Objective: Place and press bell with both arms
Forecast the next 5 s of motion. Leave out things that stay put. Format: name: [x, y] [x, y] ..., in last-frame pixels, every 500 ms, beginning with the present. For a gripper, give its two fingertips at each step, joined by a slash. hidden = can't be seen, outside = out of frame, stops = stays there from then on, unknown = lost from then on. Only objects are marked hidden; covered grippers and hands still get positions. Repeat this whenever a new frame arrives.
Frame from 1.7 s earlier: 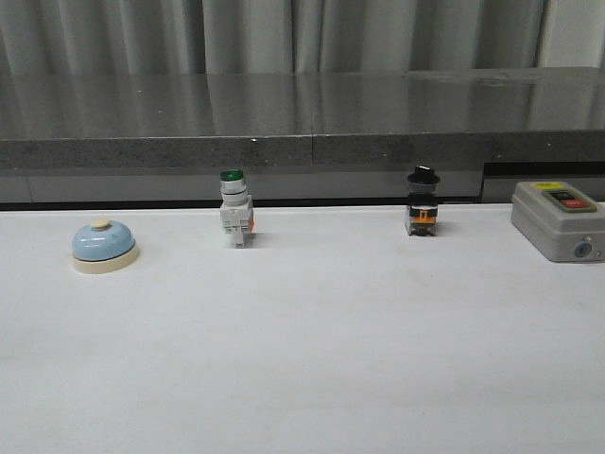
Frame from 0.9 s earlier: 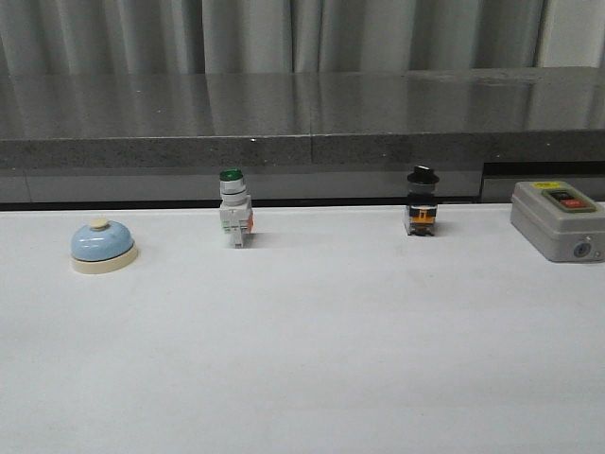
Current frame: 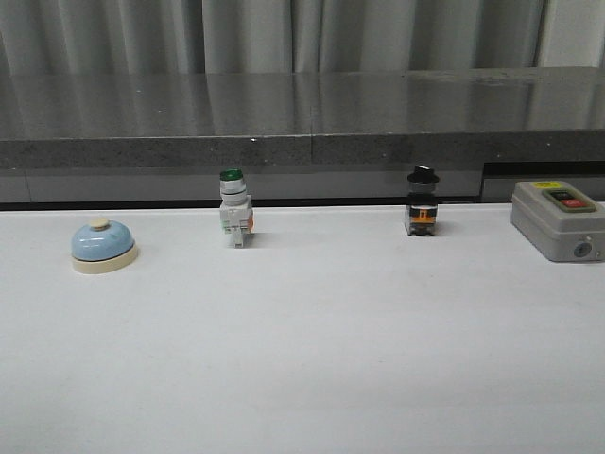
blue bell with cream base: [104, 247] [104, 247] [104, 247] [104, 247] [104, 247] [104, 247] [104, 247] [108, 247] [107, 203] [154, 180] [273, 203]
robot's left gripper: outside outside outside [12, 175]/[76, 168] [69, 217]/[126, 214] [74, 256]/[129, 255] [76, 253]/[129, 255] [93, 253]/[129, 256] [80, 226]/[116, 230] [143, 178]/[179, 185] [271, 179]/[308, 193]

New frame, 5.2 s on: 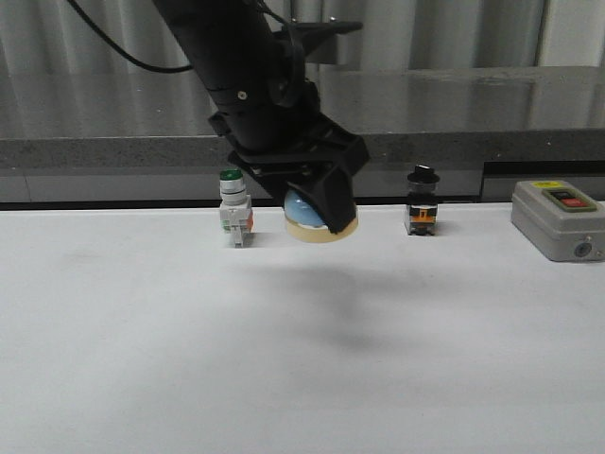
blue bell with cream base: [320, 212] [334, 275] [330, 288] stops
robot's left gripper: [304, 210]/[341, 225] [318, 281]/[354, 302] [307, 286]/[360, 316] [317, 178]/[381, 191] outside outside outside outside outside outside outside

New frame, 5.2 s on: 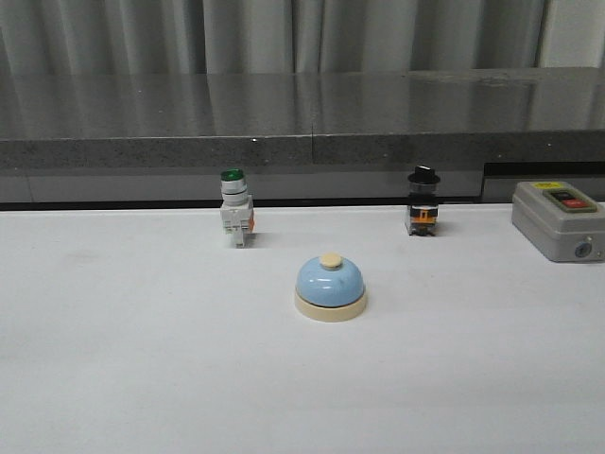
robot's right gripper: outside outside outside outside outside outside [485, 137]/[485, 137] [355, 196]/[355, 196] [337, 235]/[337, 235] [337, 263]/[337, 263] [336, 270]/[336, 270]

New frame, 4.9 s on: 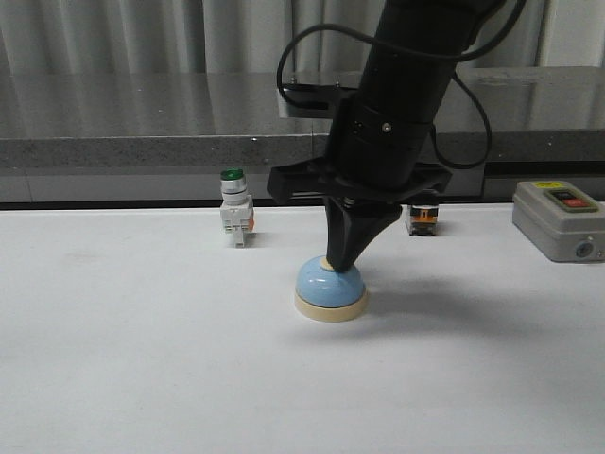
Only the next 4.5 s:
robot's right gripper: [335, 268]/[335, 268] [322, 222]/[322, 222] [404, 83]/[404, 83] outside outside outside outside outside outside outside

